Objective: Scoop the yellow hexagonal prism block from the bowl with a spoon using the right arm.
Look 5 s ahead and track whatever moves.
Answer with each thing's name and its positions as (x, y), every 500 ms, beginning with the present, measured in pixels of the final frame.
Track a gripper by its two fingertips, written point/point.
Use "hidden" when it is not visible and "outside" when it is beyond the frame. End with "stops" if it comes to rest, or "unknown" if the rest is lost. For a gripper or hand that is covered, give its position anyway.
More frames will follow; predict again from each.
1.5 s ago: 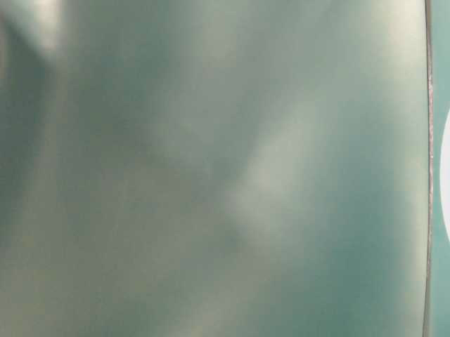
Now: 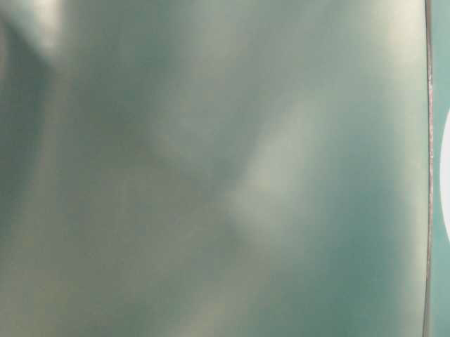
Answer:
red plastic spoon: hidden hidden hidden hidden hidden hidden hidden hidden (418, 84) (418, 88) (429, 67)
black robot gripper: outside outside outside outside outside outside outside outside (394, 48)/(392, 52) (399, 73)/(397, 76) (419, 63)/(420, 66)

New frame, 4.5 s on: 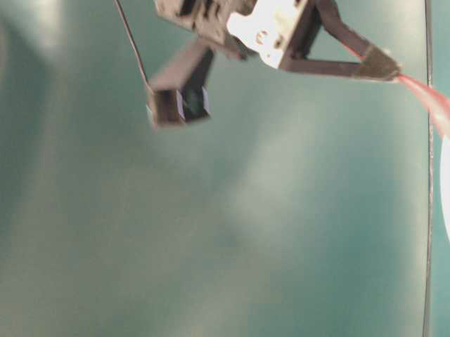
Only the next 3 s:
red plastic spoon: (418, 88) (429, 67) (446, 67) (419, 73) hidden hidden (419, 214)
black robot gripper: (399, 73)/(397, 77) (419, 63)/(420, 66) (441, 65)/(442, 67) (449, 96)/(449, 98) (449, 144)/(449, 145) (423, 173)/(425, 172) (385, 183)/(388, 178)

